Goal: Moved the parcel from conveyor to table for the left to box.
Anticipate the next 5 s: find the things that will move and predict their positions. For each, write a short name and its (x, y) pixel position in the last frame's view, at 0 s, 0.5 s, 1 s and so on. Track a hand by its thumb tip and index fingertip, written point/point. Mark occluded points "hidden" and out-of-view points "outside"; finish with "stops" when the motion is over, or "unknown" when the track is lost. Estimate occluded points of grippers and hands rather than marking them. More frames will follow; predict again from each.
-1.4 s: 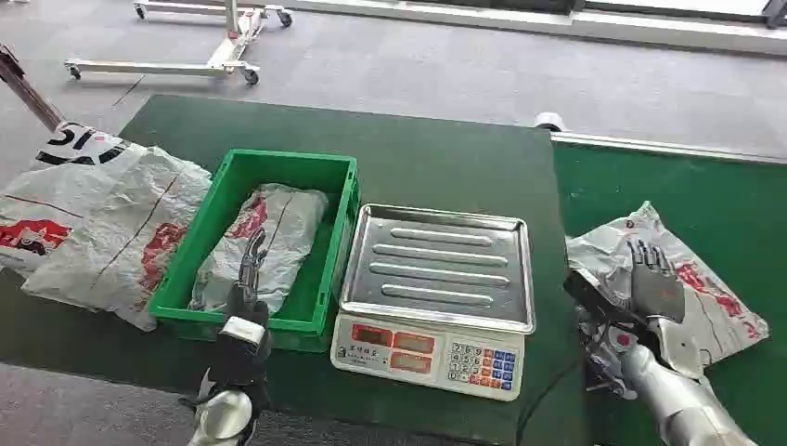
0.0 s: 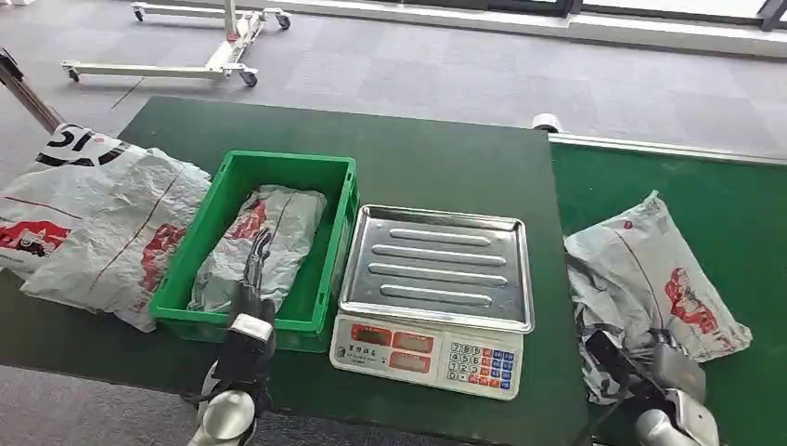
grey printed plastic parcel: (647, 296) (664, 231) (681, 166) (629, 141) (475, 176) (460, 209) (451, 229) stops
left robot hand: (268, 251)/(267, 228) (269, 246)/(267, 221) (270, 240)/(267, 215) (272, 238)/(268, 213) (274, 243)/(272, 219) (267, 251)/(263, 228) (262, 256)/(258, 232) (262, 254)/(258, 231) (262, 253)/(258, 229) (314, 207)/(298, 148) (354, 194)/(334, 130)
right robot hand: (625, 347)/(649, 331) (670, 272)/(693, 255) (715, 196)/(736, 179) (674, 165)/(691, 146) (504, 203)/(512, 180) (498, 236)/(503, 192) (525, 242)/(532, 188) (601, 205)/(619, 158) (677, 169)/(705, 128) (684, 211)/(706, 171) (633, 254)/(649, 214)

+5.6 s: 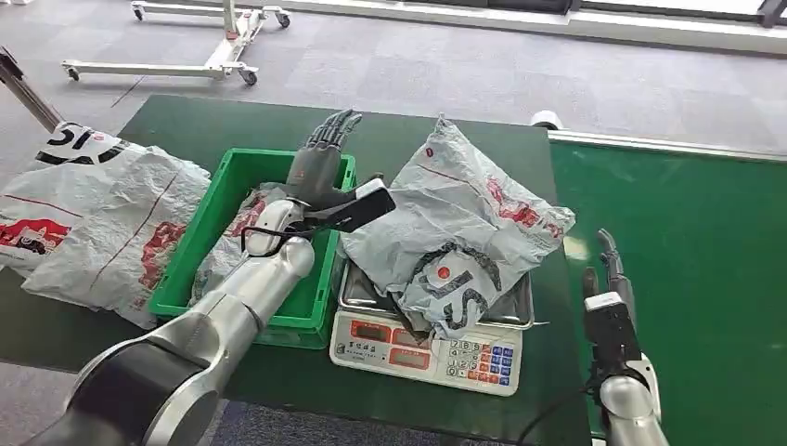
left robot hand: (379, 176)/(360, 115) (409, 235)/(405, 176) (403, 266)/(421, 208) (412, 271)/(431, 212) (424, 286)/(447, 224) (431, 303)/(459, 241) (433, 308)/(463, 248) (435, 306)/(461, 254) (439, 295)/(454, 262) (437, 281)/(444, 263) (416, 255)/(422, 235)
right robot hand: (589, 270)/(601, 230) (544, 251)/(548, 223) (523, 243)/(525, 213) (522, 244)/(524, 215) (523, 249)/(526, 221) (523, 257)/(527, 229) stops

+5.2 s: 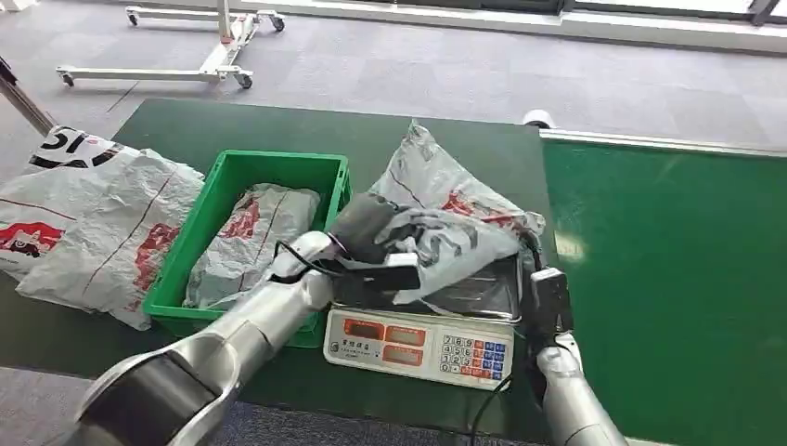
grey printed plastic parcel: (440, 216) (91, 92) (85, 111) (80, 129) stops
left robot hand: (407, 245)/(413, 224) (49, 113)/(37, 80) (54, 131)/(40, 97) (58, 149)/(42, 115) stops
right robot hand: (525, 261)/(528, 233) (579, 290)/(585, 264) (581, 286)/(588, 260) stops

